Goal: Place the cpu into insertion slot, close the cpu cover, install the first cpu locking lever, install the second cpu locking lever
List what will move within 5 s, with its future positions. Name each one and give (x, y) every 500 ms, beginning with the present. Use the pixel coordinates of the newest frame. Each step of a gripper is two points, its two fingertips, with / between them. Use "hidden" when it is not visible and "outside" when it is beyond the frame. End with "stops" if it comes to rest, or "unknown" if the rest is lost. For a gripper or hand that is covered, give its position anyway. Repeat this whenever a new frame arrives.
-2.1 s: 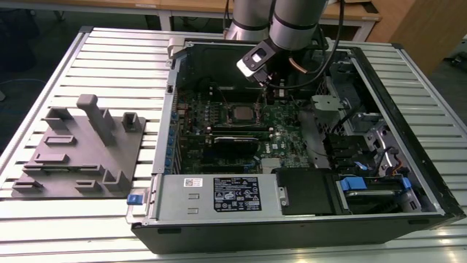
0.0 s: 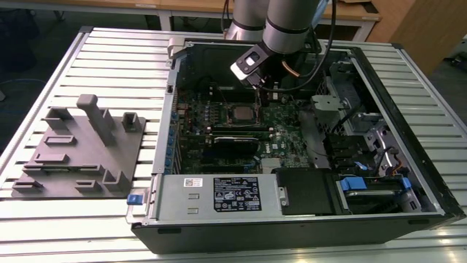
metal cpu socket cover: (257, 105) (243, 114) stops
gripper: (264, 106)/(264, 106) (263, 106)/(263, 106) (262, 107)/(262, 106) (262, 107)/(262, 106) (262, 107)/(262, 106) (259, 107)/(259, 107) (250, 108)/(250, 107) (247, 108)/(247, 108) stops

